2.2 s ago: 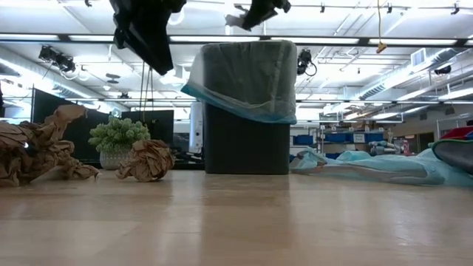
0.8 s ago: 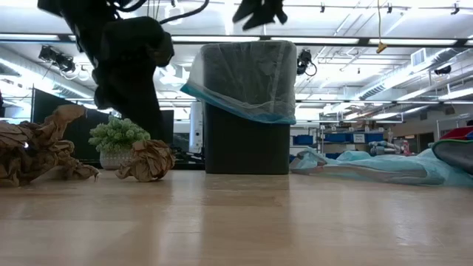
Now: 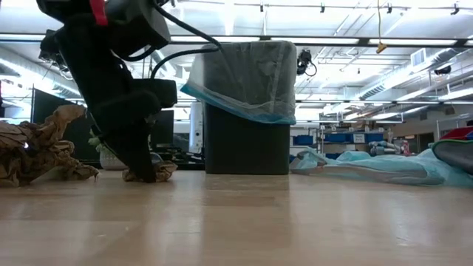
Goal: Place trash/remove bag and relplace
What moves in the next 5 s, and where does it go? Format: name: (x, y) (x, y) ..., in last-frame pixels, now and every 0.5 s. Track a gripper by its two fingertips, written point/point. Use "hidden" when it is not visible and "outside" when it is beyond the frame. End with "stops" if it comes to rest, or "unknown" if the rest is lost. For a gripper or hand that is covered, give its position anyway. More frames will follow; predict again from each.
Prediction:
crumpled brown paper ball: (149, 168) (167, 151) (212, 85) (236, 31) (230, 38) hidden hidden hidden hidden hidden hidden
robot's left gripper: (143, 192)/(145, 193) (165, 158)/(165, 158) (212, 75)/(212, 75) (245, 4)/(245, 4) (230, 38)/(231, 38) (233, 53)/(241, 46) (218, 8)/outside (165, 8)/outside (94, 44)/(104, 37) (50, 127)/(66, 127) (23, 164)/(40, 166)

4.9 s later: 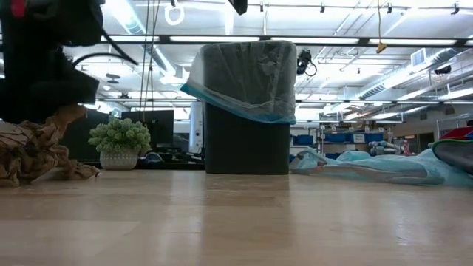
large crumpled brown paper: (30, 148) (30, 151) (49, 149) (69, 157) (90, 164) stops
twisted brown paper wad: (77, 169) (78, 169) (112, 163) (146, 166) (179, 169) (178, 169) (178, 169) (181, 170) (181, 171) (191, 170) (191, 170)
small brown paper wad: hidden hidden hidden hidden (170, 121) (238, 164) (245, 166) stops
white paper sheet: hidden hidden hidden hidden (176, 144) (171, 156) (170, 158) (174, 149) (200, 105) (233, 38) (254, 36)
black and white wrapper scrap: hidden hidden hidden hidden (124, 140) (122, 139) (120, 137) (129, 124) (175, 66) (166, 168) (166, 168)
robot's left gripper: (28, 153)/(44, 157) (19, 182)/(33, 183) (84, 170)/(85, 170) (185, 70)/(186, 61) (147, 142)/(149, 136) (144, 140)/(146, 134) (146, 140)/(147, 134) (157, 127)/(159, 119) (190, 55)/(192, 40) (188, 63)/(191, 45) (194, 68)/(197, 52)
robot's right gripper: outside outside outside (186, 14)/(186, 14) (180, 56)/(181, 70) (176, 96)/(184, 111) (170, 138)/(177, 149) (176, 135)/(176, 135) (214, 68)/(214, 68) (238, 5)/(238, 5) (258, 3)/(258, 3)

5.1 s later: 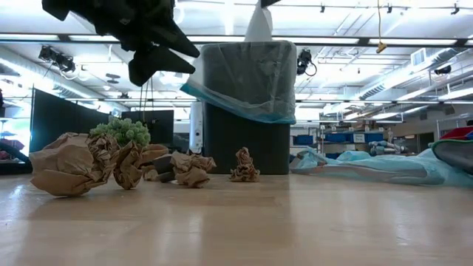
small brown paper wad: (245, 166) (245, 166) (245, 166) (245, 166) (245, 166) (245, 166) (251, 160) (258, 152) (256, 76) (253, 1) hidden
white paper sheet: (259, 35) (255, 49) (245, 52) hidden hidden hidden hidden hidden hidden hidden hidden
robot's left gripper: (194, 72)/(198, 56) (192, 85)/(199, 72) (194, 88)/(202, 75) (192, 98)/(190, 94) (186, 127)/(177, 128) (176, 152)/(163, 153) (178, 149)/(168, 148) (169, 156)/(165, 154) (165, 160)/(164, 157) (166, 156)/(169, 150) (198, 121)/(200, 113)
robot's right gripper: (260, 6)/(260, 6) (249, 23)/(249, 23) (243, 20)/(253, 29) outside/(237, 9) (264, 82)/(261, 88) (260, 131)/(257, 136) (245, 175)/(243, 175) (263, 173)/(263, 173) (248, 48)/(248, 48) (252, 6)/(252, 6) (254, 39)/(256, 41)

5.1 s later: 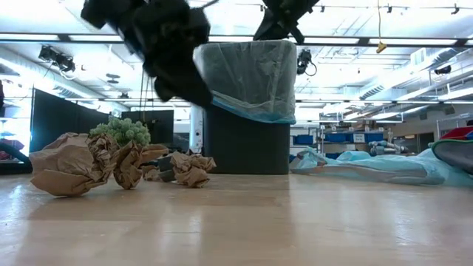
black and white wrapper scrap: (169, 168) (169, 168) (169, 168) (169, 168) (174, 168) (178, 168) (182, 168) (182, 168) (189, 168) (197, 168) (203, 170)
small brown paper scrap: (152, 174) (152, 174) (152, 174) (153, 174) (159, 174) (164, 174) (169, 174) (171, 174) (174, 174) (186, 144) (204, 95)
robot's left gripper: (208, 107)/(209, 99) (198, 108)/(197, 103) (184, 111)/(183, 105) (155, 146)/(148, 145) (153, 173)/(145, 176) (160, 179)/(155, 181) (158, 177)/(157, 177) (170, 164)/(162, 166) (178, 162)/(165, 170) (196, 182)/(190, 188) (197, 168)/(197, 168)
robot's right gripper: (253, 41)/(256, 44) (245, 15)/(250, 23) outside/(241, 2) outside/(245, 2) outside outside outside outside outside stops

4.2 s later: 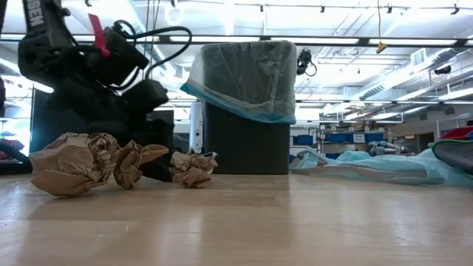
twisted brown paper wad: (193, 170) (194, 170) (195, 170) (197, 170) (197, 170) (197, 170) (197, 170) (197, 170) (197, 170) (190, 171) (182, 170)
black and white wrapper scrap: (194, 167) (200, 169) (206, 170) (212, 172) (212, 172) (212, 172) (212, 172) (212, 172) (212, 172) (207, 175) (208, 176)
small brown paper scrap: (176, 174) (193, 124) (211, 75) (228, 26) (231, 40) hidden hidden hidden hidden hidden hidden
robot's left gripper: (184, 176)/(172, 184) (194, 185)/(193, 185) (206, 132)/(206, 132) (225, 33)/(226, 33) (230, 43)/(230, 42) (236, 44)/(244, 38) (236, 20)/(242, 10) outside (178, 26)/(183, 6) (172, 36)/(179, 14) (171, 37)/(178, 16)
robot's right gripper: outside outside outside outside outside outside (271, 4)/(271, 8) (251, 40)/(251, 45) (222, 88)/(225, 101) (200, 149)/(207, 162) (208, 179)/(213, 181)

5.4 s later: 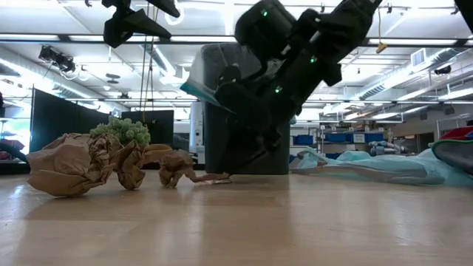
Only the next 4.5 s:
black and white wrapper scrap: (219, 176) (219, 171) (220, 169) (220, 167) (212, 168) (211, 173) (211, 174) (206, 170) (202, 87) (224, 117)
robot's left gripper: (171, 37)/(178, 17) (169, 41)/(177, 21) (168, 43)/(176, 24) (168, 44)/(177, 25) (169, 44)/(177, 26) (173, 41)/(181, 24) (173, 41)/(181, 24) (172, 41)/(181, 26) (173, 56)/(184, 45) (195, 26)/(205, 8)
robot's right gripper: (217, 176)/(217, 177) (225, 169)/(227, 166) (218, 176)/(226, 169) (220, 174)/(223, 174) (219, 146)/(219, 146) (198, 119)/(202, 122) (192, 174)/(209, 179) (205, 181)/(206, 181) (196, 68)/(196, 68) (235, 30)/(235, 30)

